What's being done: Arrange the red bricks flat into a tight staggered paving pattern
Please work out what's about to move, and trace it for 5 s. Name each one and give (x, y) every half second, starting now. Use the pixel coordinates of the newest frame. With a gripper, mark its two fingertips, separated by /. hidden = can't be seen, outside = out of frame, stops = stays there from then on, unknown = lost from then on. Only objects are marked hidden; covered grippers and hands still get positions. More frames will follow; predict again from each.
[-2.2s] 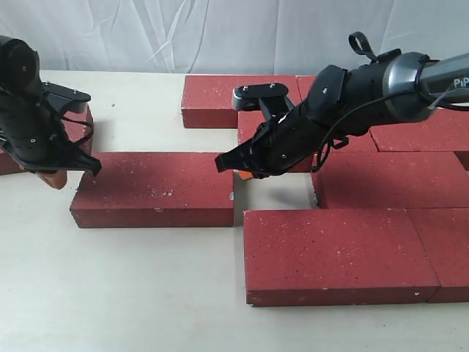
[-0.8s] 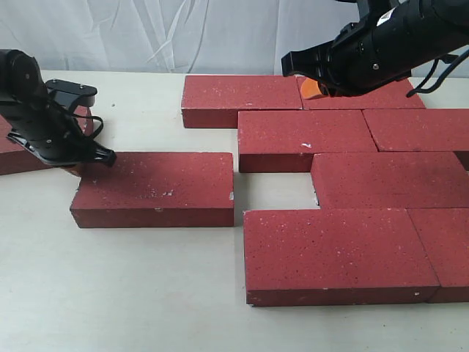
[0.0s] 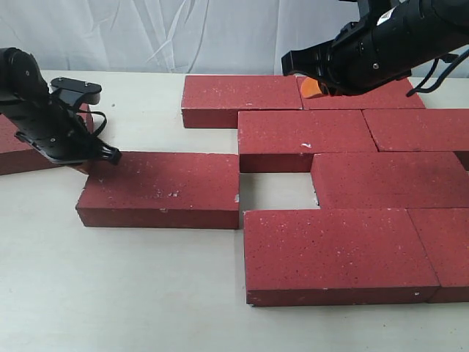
robot's left gripper: (95, 171)/(95, 171) (100, 172)/(101, 172) (69, 203)/(70, 203) (78, 207)/(78, 207) (82, 221)/(82, 221) (85, 214)/(86, 214) (82, 214)/(83, 214) (82, 209)/(82, 209) (84, 204)/(85, 204) (87, 203)/(87, 203) (89, 202)/(89, 202)
robot's right gripper: (304, 92)/(304, 92) (304, 92)/(304, 92) (304, 92)/(304, 92) (303, 93)/(303, 93) (303, 93)/(303, 93) (303, 97)/(303, 97) (281, 135)/(281, 135) (234, 194)/(234, 194) (220, 221)/(220, 221) (219, 219)/(219, 219) (219, 217)/(219, 217)

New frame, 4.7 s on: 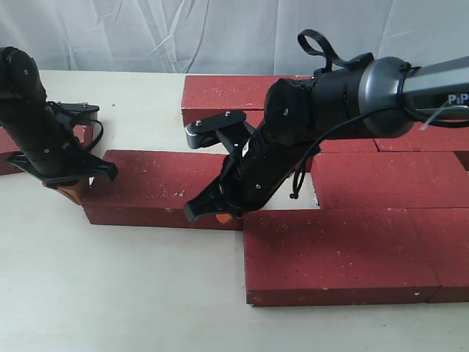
red brick with white chips: (166, 189) (167, 189) (167, 189) (171, 189) (187, 190) (203, 191) (218, 192) (230, 189) (242, 188) (244, 191) (244, 191)
robot's left gripper: (87, 203)/(88, 203) (89, 202)/(89, 202) (90, 200)/(90, 200) (95, 199)/(95, 199) (107, 199)/(107, 199) (119, 197)/(120, 197) (139, 215)/(140, 215) (154, 208)/(155, 208) (165, 205)/(165, 205) (153, 204)/(154, 204) (152, 192)/(152, 192)
robot's right gripper: (218, 219)/(218, 219) (220, 216)/(220, 216) (214, 208)/(214, 208) (222, 179)/(222, 179) (243, 168)/(243, 168) (267, 153)/(267, 153) stops

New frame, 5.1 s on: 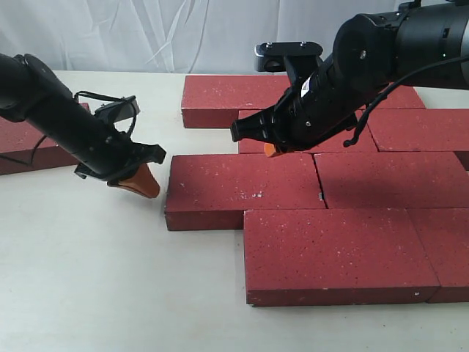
red brick: (22, 140) (22, 140) (22, 140) (22, 140) (22, 140) (22, 140) (22, 140) (23, 139) (24, 139) (56, 138) (89, 138)
robot's left gripper: (158, 196)/(158, 196) (170, 202)/(170, 202) (146, 183)/(146, 183) (92, 131)/(92, 131) (43, 104)/(43, 104) (4, 122)/(4, 122) (18, 132)/(18, 132) (18, 122)/(19, 122) (26, 131)/(26, 131) (73, 128)/(74, 129) (102, 131)/(102, 131)

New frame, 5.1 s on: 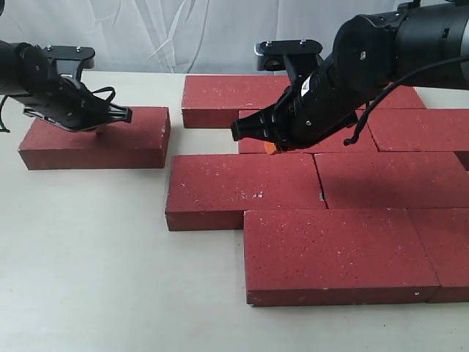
red brick: (96, 138) (103, 139) (110, 140) (110, 140) (112, 141) (118, 143) (122, 145) (122, 145) (122, 145) (122, 145) (130, 144)
robot's left gripper: (106, 131)/(106, 131) (121, 133)/(122, 133) (122, 134)/(122, 134) (116, 135)/(116, 135) (123, 136)/(123, 136) (134, 136)/(134, 136) (111, 95)/(111, 95) (20, 91)/(20, 91) (25, 134)/(25, 134) (37, 152)/(37, 152) (60, 149)/(61, 149)

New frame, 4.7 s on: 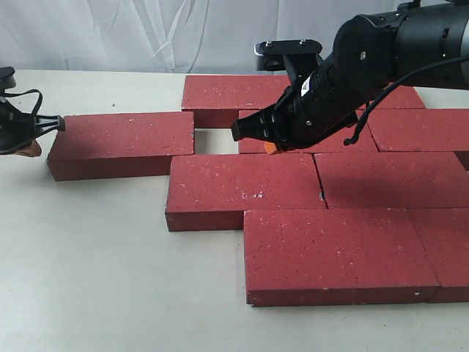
red brick: (122, 145) (136, 144) (159, 142) (171, 142) stops
robot's left gripper: (40, 152)/(40, 152) (70, 148)/(71, 148) (99, 139)/(100, 139) (108, 137)/(108, 137) (94, 135)/(95, 135) (81, 121)/(81, 121) (55, 97)/(55, 97) (11, 77)/(12, 77) outside outside outside
robot's right gripper: (267, 150)/(267, 150) (267, 150)/(267, 150) (267, 150)/(267, 150) (267, 149)/(267, 149) (267, 148)/(267, 148) (267, 148)/(267, 148) (288, 138)/(288, 138) (355, 118)/(355, 118) (382, 105)/(382, 105) (381, 101)/(381, 101) (376, 80)/(376, 80)

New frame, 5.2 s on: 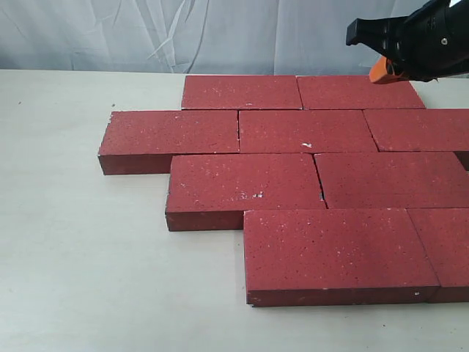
robot's right gripper: (374, 77)/(374, 77) (373, 76)/(373, 76) (373, 75)/(373, 75) (373, 75)/(373, 75) (373, 74)/(373, 74) (373, 74)/(373, 74) (373, 74)/(373, 74) (373, 74)/(373, 74) (387, 59)/(387, 59) (454, 60)/(454, 60) outside

